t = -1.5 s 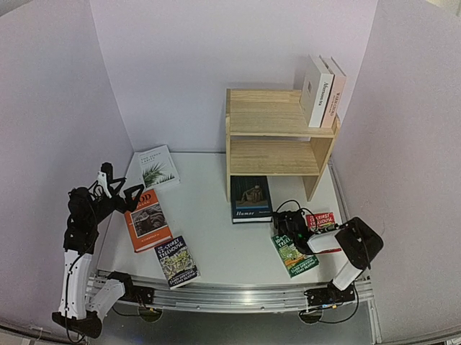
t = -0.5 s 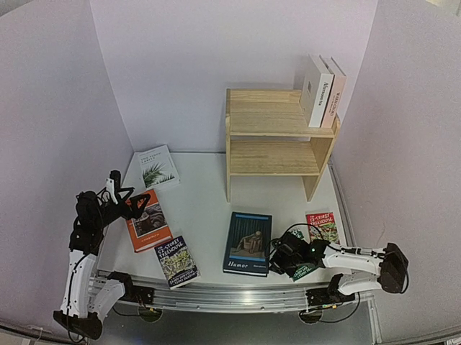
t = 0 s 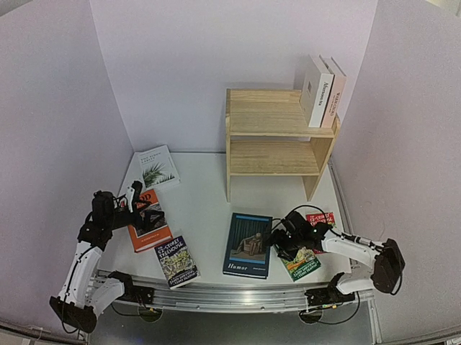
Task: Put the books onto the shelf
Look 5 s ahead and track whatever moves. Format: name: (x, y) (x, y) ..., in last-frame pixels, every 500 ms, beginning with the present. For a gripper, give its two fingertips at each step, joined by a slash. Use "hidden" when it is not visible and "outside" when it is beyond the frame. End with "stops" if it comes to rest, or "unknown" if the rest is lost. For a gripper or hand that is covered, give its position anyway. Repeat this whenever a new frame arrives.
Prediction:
dark blue Humor book: (248, 245) (237, 247) (227, 249) (216, 250) (202, 247) (191, 238) (182, 226) (172, 214) (167, 207) (171, 208) (179, 196)
left gripper: (151, 203)/(164, 213) (155, 206)/(168, 217) (160, 209)/(172, 221) (166, 213)/(175, 227) (172, 218)/(173, 238) (170, 216)/(168, 235) (162, 210)/(159, 224) (155, 203)/(151, 212) (150, 199)/(146, 206) (150, 196)/(144, 208) (129, 178)/(132, 186)
right gripper: (264, 243)/(274, 254) (251, 242)/(259, 250) (238, 240)/(244, 246) (225, 240)/(230, 242) (210, 242)/(215, 240) (200, 238)/(202, 240) (191, 230)/(189, 241) (181, 223)/(176, 242) (172, 213)/(167, 235) (169, 209)/(166, 225) (176, 201)/(179, 204)

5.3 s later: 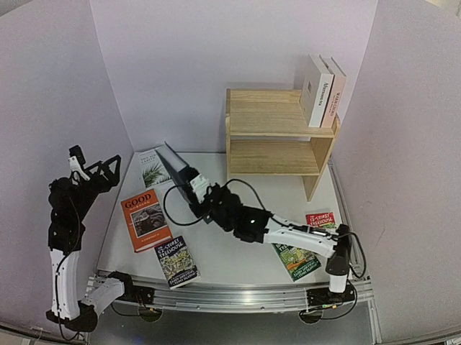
dark blue Humor book: (185, 182) (239, 138) (293, 94) (304, 85) stops
left gripper: (101, 161)/(119, 156) (104, 166)/(123, 162) (108, 170)/(127, 167) (110, 172)/(128, 169) (110, 173)/(129, 171) (111, 174)/(130, 172) (113, 174)/(131, 173) (113, 175)/(132, 173) (120, 178)/(139, 178) (140, 203)/(148, 208) (146, 209)/(149, 215)
right gripper: (181, 188)/(191, 182) (234, 147)/(247, 142) (286, 105)/(304, 103) (297, 97)/(315, 95) (297, 97)/(316, 96) (297, 97)/(317, 97) (303, 97)/(323, 98) (306, 95)/(326, 99) (308, 102)/(326, 106) (313, 126)/(328, 128) (292, 154)/(306, 158)

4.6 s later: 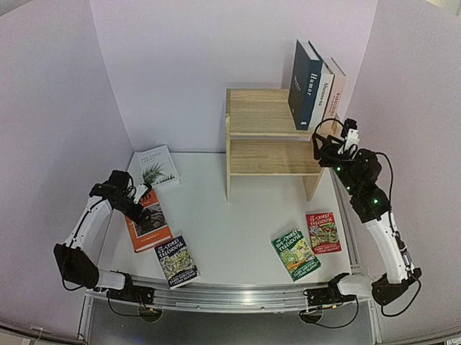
orange Good Morning book: (146, 220) (151, 224) (156, 228) (161, 229) (166, 224) (172, 222) (175, 222) (177, 218) (190, 178) (231, 113) (262, 86)
purple 52-Storey Treehouse book: (176, 262) (183, 265) (189, 269) (194, 271) (200, 273) (204, 273) stops
left gripper: (146, 211)/(150, 218) (145, 209)/(149, 214) (145, 206)/(148, 211) (144, 203)/(146, 207) (143, 200)/(146, 204) (145, 202)/(148, 206) (148, 203)/(148, 207) (151, 192)/(143, 197) (115, 155)/(124, 158) (98, 151)/(119, 150) (102, 158)/(122, 156)
right gripper: (314, 134)/(329, 135) (284, 161)/(297, 166) (255, 189)/(265, 196) (224, 211)/(233, 220) (187, 223)/(192, 236) (165, 232)/(163, 249) (170, 224)/(167, 240) (172, 222)/(170, 235) (190, 182)/(199, 184) (231, 117)/(250, 115) (259, 92)/(280, 92)

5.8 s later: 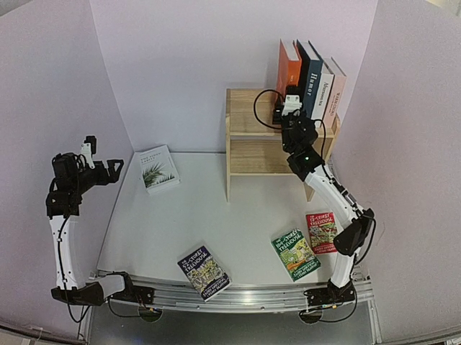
white book with palm leaf cover: (158, 169) (158, 169) (158, 169) (158, 169) (158, 169) (158, 169) (158, 169) (158, 169) (157, 169) (154, 174) (148, 195)
left gripper: (103, 162)/(123, 160) (104, 162)/(124, 161) (104, 162)/(124, 161) (104, 163)/(125, 162) (104, 163)/(125, 162) (112, 169)/(130, 170) (149, 188)/(153, 198) (156, 189)/(149, 198) (157, 187)/(151, 195) (154, 190)/(149, 197) (143, 209)/(140, 217)
right gripper: (279, 97)/(298, 96) (283, 97)/(301, 97) (287, 97)/(303, 98) (293, 97)/(308, 98) (288, 100)/(310, 101) (285, 105)/(317, 115) (295, 121)/(320, 129) (297, 124)/(316, 126) (289, 133)/(306, 135) (271, 152)/(287, 157) (224, 188)/(237, 203)

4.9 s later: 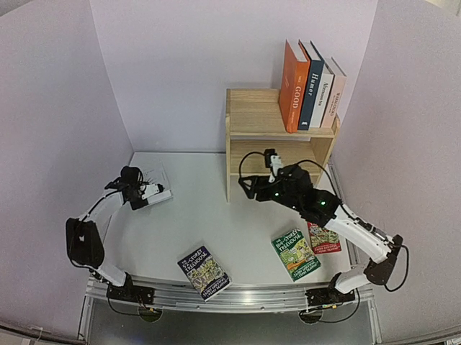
white book with palm leaf cover: (148, 186) (148, 218) (153, 228) (154, 227) (171, 235) (181, 221) (182, 226) (183, 220) (182, 215) (179, 211) (176, 208)
left gripper: (145, 199)/(143, 206) (135, 237)/(133, 245) (137, 245)/(135, 252) (140, 245)/(138, 254) (141, 203)/(147, 223) (145, 188)/(150, 212) (150, 181)/(154, 209) (154, 187)/(157, 215) (156, 194)/(158, 216) (156, 201)/(160, 210) (153, 201)/(158, 201)
right gripper: (239, 180)/(251, 196) (182, 212)/(199, 222) (164, 221)/(175, 236) (161, 221)/(171, 229) (174, 230)/(181, 230) (186, 222)/(194, 220) (189, 229)/(196, 221) (190, 223)/(196, 215) (190, 213)/(200, 201) (190, 198)/(206, 178) (179, 201)/(185, 206)

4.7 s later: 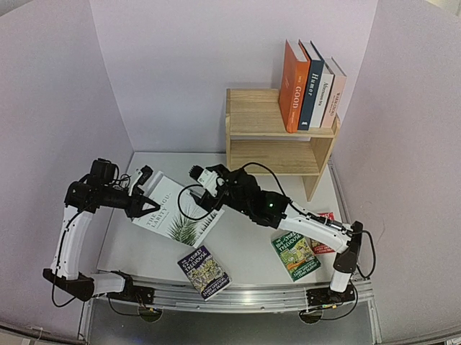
white book with palm leaf cover: (178, 210) (176, 206) (176, 203) (181, 198) (187, 166) (222, 123) (267, 86) (281, 85) stops
left gripper: (156, 203)/(160, 208) (152, 200)/(157, 198) (150, 199)/(155, 194) (147, 194)/(154, 181) (127, 168)/(121, 156) (122, 158)/(108, 151) (129, 161)/(114, 157) (129, 162)/(114, 157) (130, 163)/(115, 158) (130, 165)/(116, 160) (130, 167)/(116, 162)
right gripper: (190, 193)/(207, 170) (173, 206)/(174, 224) (168, 207)/(166, 226) (172, 202)/(170, 214) (189, 171)/(198, 171) (223, 132)/(238, 127) (259, 99)/(277, 97) (274, 95)/(292, 95) (272, 96)/(293, 96) (272, 98)/(294, 98) (272, 99)/(296, 100)

